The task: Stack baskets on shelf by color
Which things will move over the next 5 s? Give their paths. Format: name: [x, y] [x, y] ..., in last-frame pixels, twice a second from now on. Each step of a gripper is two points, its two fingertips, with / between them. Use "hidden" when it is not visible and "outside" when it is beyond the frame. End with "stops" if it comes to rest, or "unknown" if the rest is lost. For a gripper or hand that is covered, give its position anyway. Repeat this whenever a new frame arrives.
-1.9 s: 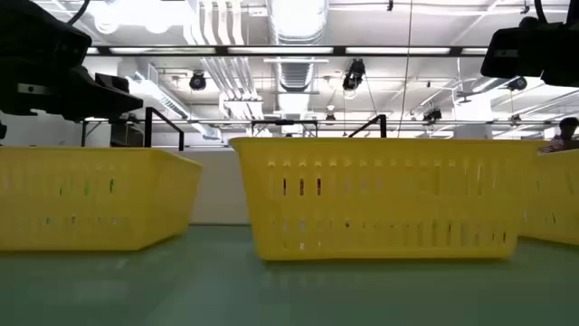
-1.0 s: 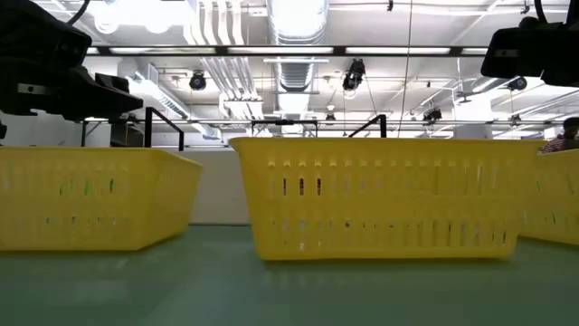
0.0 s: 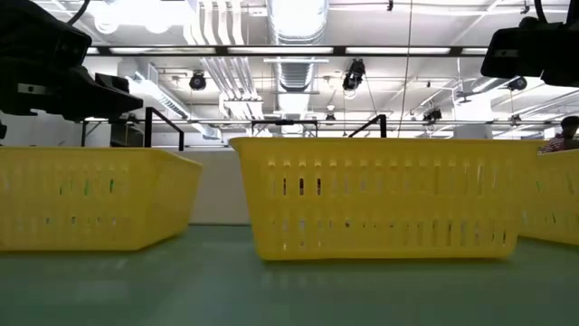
robot's left gripper: [136, 109]/[136, 109] [136, 109]/[136, 109] [136, 109]/[136, 109] [141, 25]/[141, 25] [139, 10]/[139, 10] outside outside outside outside stops
robot's right gripper: [518, 64]/[518, 64] [518, 64]/[518, 64] [513, 60]/[513, 60] [458, 76]/[458, 76] [454, 43]/[454, 43] [439, 31]/[439, 31] [399, 26]/[399, 26] outside [340, 45]/[340, 45] [352, 101]/[361, 108] [329, 136]/[349, 142]

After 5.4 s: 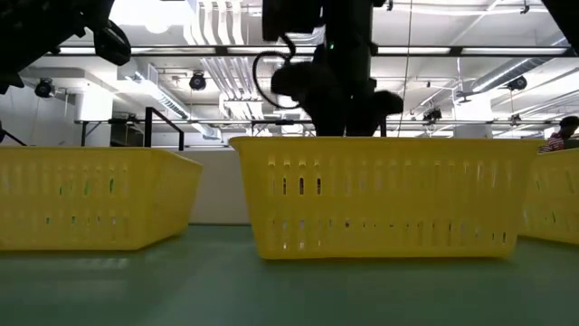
white plastic bin with handle slots: hidden hidden [360, 179] [346, 146] [327, 105] [323, 135] [324, 154] hidden hidden hidden hidden
robot's right gripper: [330, 171]/[350, 172] [335, 171]/[341, 171] [335, 162]/[336, 162] [328, 125]/[328, 125] [300, 85]/[300, 85] [297, 119]/[297, 119] [302, 138]/[303, 138] [283, 123]/[293, 124] [267, 139]/[267, 139] [286, 163]/[286, 163] [314, 131]/[315, 131]

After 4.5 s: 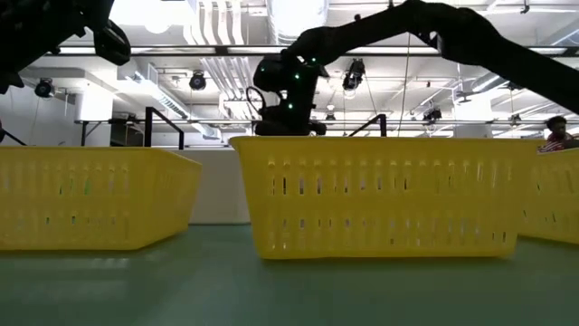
robot's left gripper: outside outside outside outside outside outside outside outside outside [209, 31]/[209, 31] [177, 79]/[177, 79]
robot's right gripper: [286, 163]/[286, 163] [314, 131]/[315, 131] [321, 157]/[321, 157] [313, 162]/[313, 162] [311, 154]/[311, 154] [295, 57]/[295, 57] [363, 12]/[363, 13] [386, 30]/[386, 30] [395, 15]/[395, 15] [408, 6]/[408, 6] [409, 15]/[409, 15]

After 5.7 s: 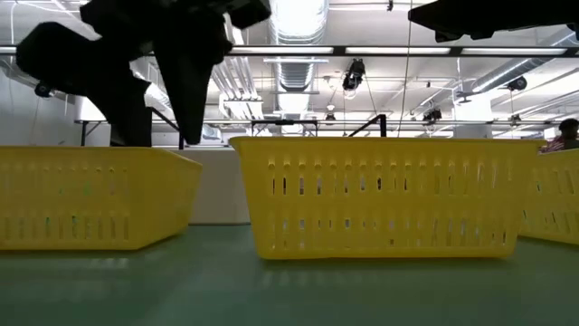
yellow slotted basket: [89, 197] [84, 197] [84, 190] [100, 151] [238, 30] [236, 27] [229, 106] [223, 140] [217, 158] hidden hidden
robot's left gripper: [145, 149]/[185, 133] [154, 169]/[194, 155] [160, 180]/[181, 173] [179, 129]/[181, 128] outside [233, 2]/[233, 2] [230, 100]/[230, 100] [215, 130]/[215, 130] [213, 148]/[213, 148] [204, 155]/[204, 156] [213, 137]/[212, 139]
robot's right gripper: [409, 15]/[409, 15] [409, 15]/[409, 15] [409, 16]/[409, 16] [407, 33]/[407, 33] stops

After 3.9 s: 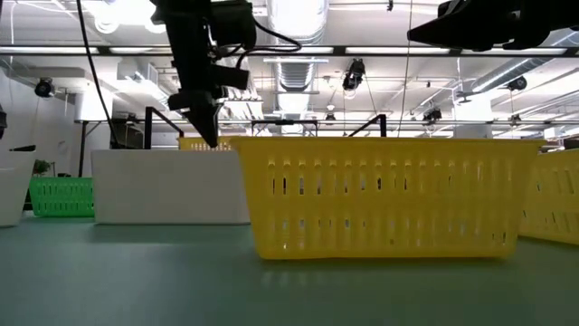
robot's left gripper: [215, 147]/[215, 147] [205, 155]/[205, 156] [205, 146]/[203, 148] [266, 111]/[270, 111] [249, 156]/[252, 157] [242, 160]/[246, 161] [239, 156]/[242, 158] [264, 75]/[268, 71] outside outside outside

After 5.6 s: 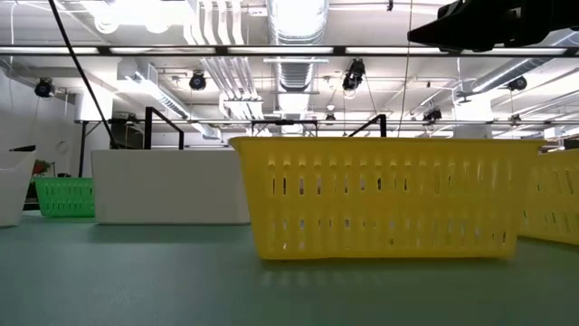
white plastic bin with handle slots: [11, 187] [5, 187] hidden hidden [289, 24] [324, 30] [326, 28] [335, 82] [331, 111] [328, 122] [330, 132]
robot's left gripper: outside outside outside outside outside outside outside [347, 46]/[347, 46] [342, 92]/[342, 92] [341, 98]/[341, 98] [336, 109]/[337, 109]
robot's right gripper: [409, 37]/[409, 37] [409, 37]/[409, 37] [411, 45]/[411, 45] [426, 45]/[425, 45] [436, 44]/[436, 44] stops

